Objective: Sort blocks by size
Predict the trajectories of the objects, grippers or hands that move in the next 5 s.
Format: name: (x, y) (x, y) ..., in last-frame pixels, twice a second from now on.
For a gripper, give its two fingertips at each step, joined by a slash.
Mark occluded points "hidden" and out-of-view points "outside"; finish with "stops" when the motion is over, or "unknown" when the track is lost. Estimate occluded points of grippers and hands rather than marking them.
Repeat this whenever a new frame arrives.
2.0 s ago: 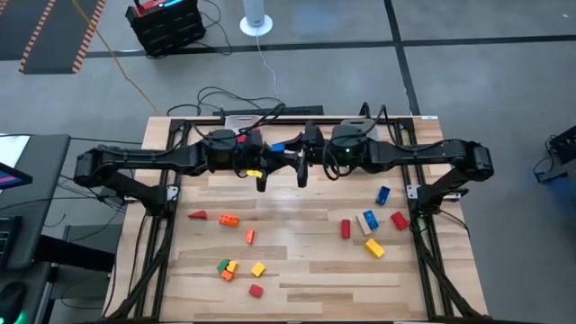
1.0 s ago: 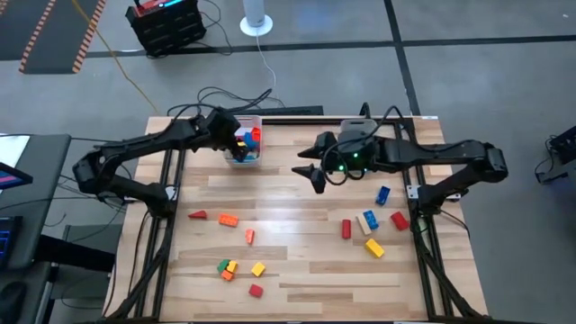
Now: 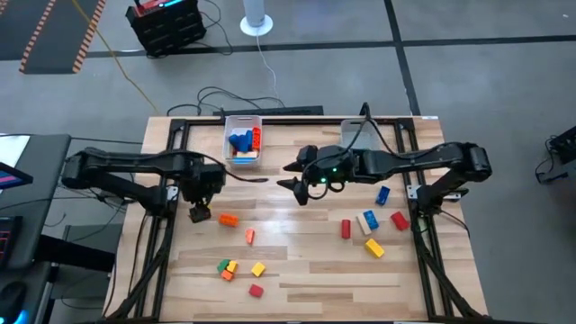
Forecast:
red triangular block: (198, 214) (198, 215) (199, 215) (199, 216) hidden hidden (239, 156) stops
long orange brick: (229, 220) (229, 220) (229, 220) (229, 220) (229, 220) (229, 220) (229, 220) (229, 220) (229, 220) (229, 220) (240, 189)
robot's left gripper: (197, 201)/(201, 214) (192, 206)/(194, 219) (197, 210)/(198, 223) (201, 214)/(201, 219) (235, 187)/(236, 191) (243, 142)/(248, 148) (241, 149)/(245, 162) (231, 205)/(230, 219) (230, 210)/(228, 224) (228, 217)/(227, 226) (242, 181)/(245, 188)
robot's right gripper: (278, 183)/(284, 169) (279, 180)/(285, 166) (279, 180)/(285, 167) (279, 179)/(285, 165) (299, 155)/(307, 143) (291, 172)/(298, 159) stops

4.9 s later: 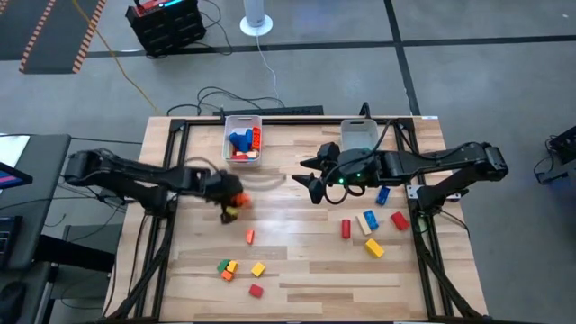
long orange brick: (239, 199) (241, 148) (245, 151) stops
rounded red-orange brick: (249, 236) (249, 236) (249, 236) (249, 236) hidden (250, 239) hidden hidden hidden (305, 148) (338, 140)
robot's left gripper: (239, 196)/(241, 203) (238, 150)/(243, 156) (245, 166)/(252, 179) (239, 216)/(249, 227) (246, 229)/(260, 237) (244, 235)/(257, 242) (250, 227)/(254, 230) (240, 153)/(244, 156) (265, 146)/(268, 148) (308, 148)/(310, 150) (343, 136)/(346, 137)
robot's right gripper: (293, 176)/(301, 163) (293, 177)/(301, 164) (294, 181)/(301, 168) (306, 178)/(316, 167) (317, 181)/(324, 166) (331, 172)/(337, 155) (329, 173)/(336, 156) (319, 183)/(327, 168) (316, 193)/(326, 180) (353, 165)/(366, 155) (360, 162)/(373, 154)

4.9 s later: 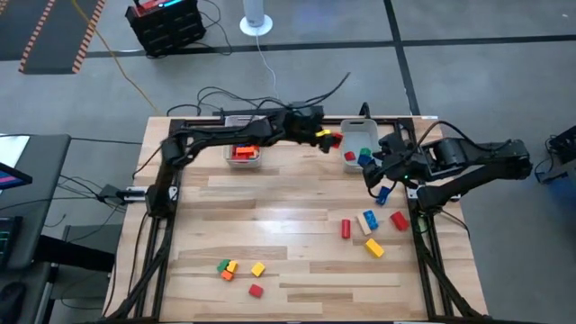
rounded red-orange brick: (336, 140) (349, 144) (350, 148) (350, 154) (352, 159) stops
robot's left gripper: (337, 137)/(340, 138) (353, 141)/(355, 142) (348, 144)/(351, 146) (351, 151)/(357, 158) (347, 194)/(347, 206) (319, 200)/(321, 210) (294, 198)/(295, 206) (250, 196)/(254, 203) (220, 178)/(224, 185) (210, 173)/(214, 180) (210, 173)/(214, 180)
robot's right gripper: (360, 163)/(373, 155) (362, 160)/(375, 153) (365, 156)/(378, 149) (365, 156)/(378, 149) (373, 156)/(385, 149) (364, 200)/(374, 189) (367, 212)/(375, 199) (353, 229)/(367, 219) (344, 232)/(359, 226) (339, 231)/(354, 228) (339, 230)/(352, 227)

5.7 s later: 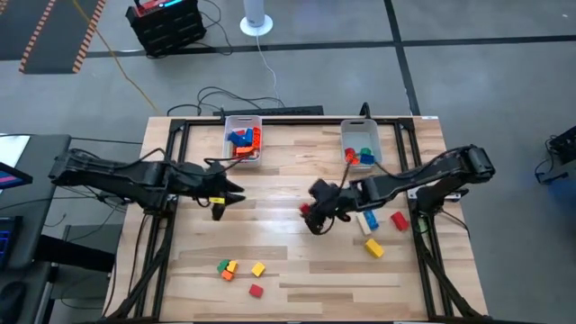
red cylinder block: (306, 210) (279, 174) (279, 176) (278, 177) (275, 172) (257, 162) (240, 153) stops
robot's left gripper: (244, 189)/(245, 196) (271, 195)/(271, 204) (295, 183)/(296, 195) (297, 182)/(298, 187) (296, 177)/(297, 182) (261, 149)/(264, 153) (240, 139)/(244, 142) (234, 144)/(241, 150) (231, 156)/(235, 165) (215, 240)/(219, 250) (225, 262)/(234, 270)
robot's right gripper: (303, 216)/(307, 211) (275, 176)/(278, 170) (274, 181)/(276, 175) (274, 182)/(276, 176) (282, 177)/(288, 163) (307, 176)/(314, 163) (298, 204)/(306, 190) (299, 203)/(306, 189) (298, 194)/(307, 181) (305, 191)/(314, 177) (315, 190)/(323, 174)

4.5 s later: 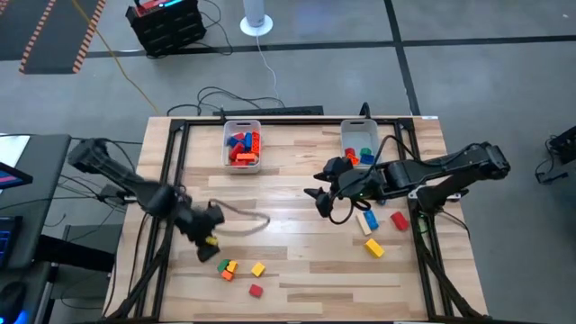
robot's left gripper: (215, 240)/(219, 250) (225, 262)/(234, 270) (230, 273)/(239, 282) (217, 256)/(226, 265) (216, 250)/(224, 260) (213, 241)/(220, 252) (207, 265)/(218, 268) (212, 258)/(225, 260) (211, 260)/(224, 263) (215, 265)/(225, 267) (221, 253)/(225, 254)
robot's right gripper: (305, 191)/(314, 177) (315, 190)/(323, 174) (331, 182)/(338, 166) stops

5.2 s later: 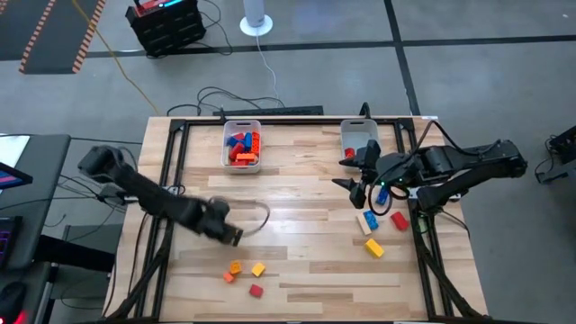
robot's left gripper: (224, 232)/(228, 234) (279, 182)/(281, 183) (319, 165)/(321, 166) (348, 148)/(350, 149) (351, 152)/(355, 155) (349, 151)/(355, 156) (322, 178)/(323, 187) (275, 217)/(276, 226) (236, 254)/(240, 263) (223, 272)/(227, 282) (219, 275)/(229, 283)
robot's right gripper: (333, 180)/(340, 163) (328, 170)/(337, 155) (334, 169)/(346, 159) (339, 171)/(351, 163) (342, 170)/(354, 163) (344, 172)/(356, 164) (357, 205)/(363, 193) (368, 212)/(375, 197) (356, 191)/(362, 175) stops

